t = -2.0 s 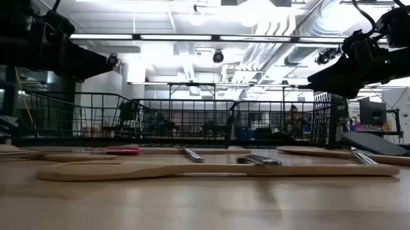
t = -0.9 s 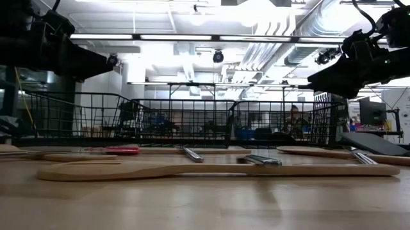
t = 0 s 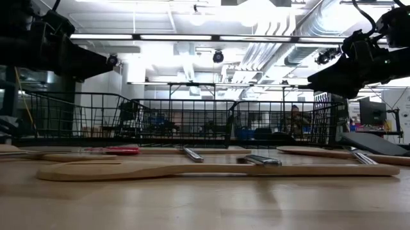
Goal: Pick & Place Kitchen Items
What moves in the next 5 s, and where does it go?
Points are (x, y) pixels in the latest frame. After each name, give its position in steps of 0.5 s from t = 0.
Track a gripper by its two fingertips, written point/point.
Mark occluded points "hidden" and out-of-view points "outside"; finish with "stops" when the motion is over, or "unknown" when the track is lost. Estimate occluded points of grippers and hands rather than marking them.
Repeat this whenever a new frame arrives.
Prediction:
robot's right gripper: (308, 82)/(308, 89) (308, 82)/(308, 88) (309, 73)/(309, 89) (309, 63)/(310, 82) (310, 45)/(317, 62) (329, 59)/(347, 69) (374, 78)/(404, 81) outside outside outside outside

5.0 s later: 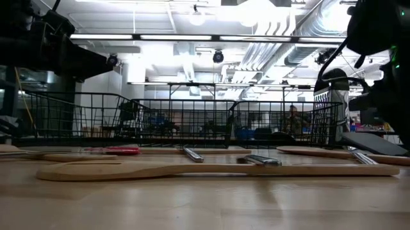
grey spatula with black handle: (382, 144) (383, 144) (382, 142) (378, 123) (346, 87) (281, 78) (272, 74) (262, 69) (256, 66) (254, 64) (256, 62)
robot's right gripper: outside outside outside (407, 126)/outside (328, 91)/(334, 92) (276, 65)/(281, 67) (254, 63)/(258, 65) (256, 76)/(259, 79) (252, 71)/(254, 74) (252, 65)/(253, 68) (247, 59)/(248, 63)

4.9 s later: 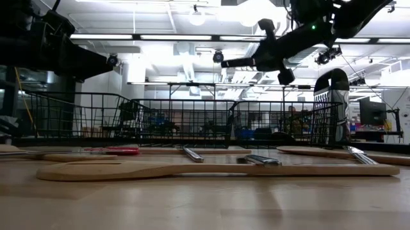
grey spatula with black handle: (253, 62) (269, 61) (281, 64) (292, 68) (286, 77) (281, 88) (285, 99) (287, 105) (284, 106) (284, 109) (283, 111)
robot's right gripper: (248, 60)/(249, 63) (264, 60)/(266, 63) (280, 50)/(283, 52) (286, 71)/(289, 71) (288, 83)/(289, 82) (283, 90)/(284, 88) (288, 101)/(289, 99) (286, 108)/(286, 107) (284, 111)/(284, 110) (284, 114)/(285, 113) (284, 115)/(284, 114)

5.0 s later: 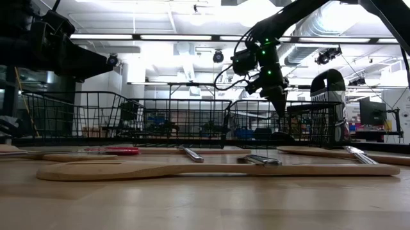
grey spatula with black handle: (283, 111) (283, 115) (284, 117) (284, 117) (284, 117) (284, 117) (285, 121) (285, 130) (284, 135) stops
robot's right gripper: (284, 115)/(284, 114) (289, 114)/(290, 111) (288, 102)/(291, 100) (292, 105)/(296, 104) (292, 108)/(297, 106) (298, 116)/(301, 114) (305, 113)/(306, 112) (307, 106)/(307, 106) (284, 88)/(284, 88) (273, 79)/(279, 80) (280, 68)/(290, 70)

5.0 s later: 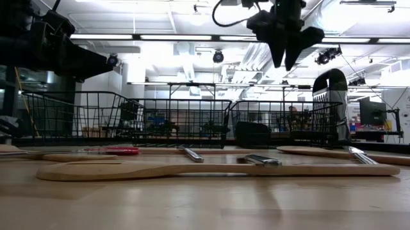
silver table knife: (360, 155) (360, 155) (360, 155) (360, 155) (360, 155) (360, 155) (360, 155) (357, 155) (347, 151) (337, 147) (324, 142)
robot's right gripper: (280, 68)/(290, 70) (283, 63)/(296, 64) (296, 85)/(314, 84) (320, 97)/(342, 95) (333, 131)/(372, 129) (336, 159)/(376, 160) (337, 166)/(375, 165) (344, 168)/(368, 168) (357, 167)/(361, 167) (350, 157)/(354, 157) (321, 142)/(324, 143)

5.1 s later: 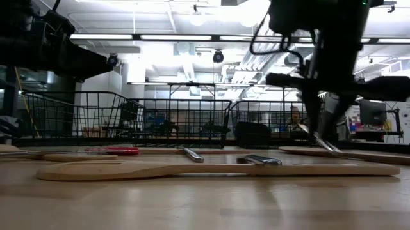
silver table knife: (319, 139) (262, 101) (236, 82) (213, 73) (201, 83) (199, 89) (200, 92) (196, 84) (192, 76) (191, 30) (186, 27)
robot's left gripper: (113, 70)/(107, 62) (113, 70)/(107, 62) (113, 70)/(107, 62) (113, 70)/(107, 62) (113, 70)/(107, 62) (113, 70)/(107, 62) (113, 69)/(107, 61) (113, 66)/(107, 58) (137, 52)/(136, 48) (177, 54)/(175, 44) (191, 42)/(187, 31)
robot's right gripper: (312, 138)/(315, 138) (255, 100)/(257, 101) (230, 81)/(232, 81) (207, 68)/(208, 68) (196, 81)/(197, 81) (199, 92)/(200, 92) (197, 89)/(198, 90) (193, 80)/(194, 81) (188, 72)/(189, 73) (189, 31)/(190, 31) (182, 21)/(183, 22)

